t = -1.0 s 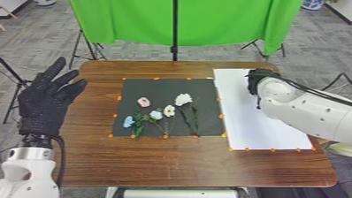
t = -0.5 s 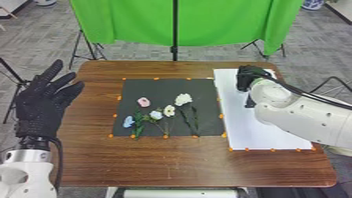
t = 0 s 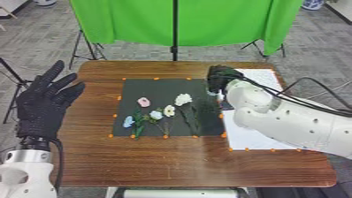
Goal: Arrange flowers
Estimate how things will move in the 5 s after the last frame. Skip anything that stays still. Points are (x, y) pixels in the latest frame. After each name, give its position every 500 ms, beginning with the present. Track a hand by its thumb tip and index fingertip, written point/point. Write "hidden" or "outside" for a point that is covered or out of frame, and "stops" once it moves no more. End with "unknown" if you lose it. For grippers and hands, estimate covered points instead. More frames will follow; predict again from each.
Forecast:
pale blue round flower: (212, 92) (207, 98) (203, 104) stops
left robot hand: (61, 62)/(75, 75) (63, 63)/(77, 76) (65, 63)/(78, 76) (66, 63)/(79, 77) (67, 64)/(80, 77) (58, 71)/(73, 84) (55, 74)/(70, 87) (53, 75)/(68, 87) (52, 77)/(68, 89) (54, 80)/(69, 91) (57, 80)/(71, 92)
right robot hand: (211, 87)/(212, 92) (206, 92)/(206, 96) (202, 97)/(200, 101) (200, 98)/(198, 102) (201, 97)/(197, 101) (201, 69)/(192, 76) (224, 62)/(215, 72) (253, 61)/(244, 73) (270, 60)/(261, 73) (267, 59)/(258, 73) (264, 62)/(256, 74)

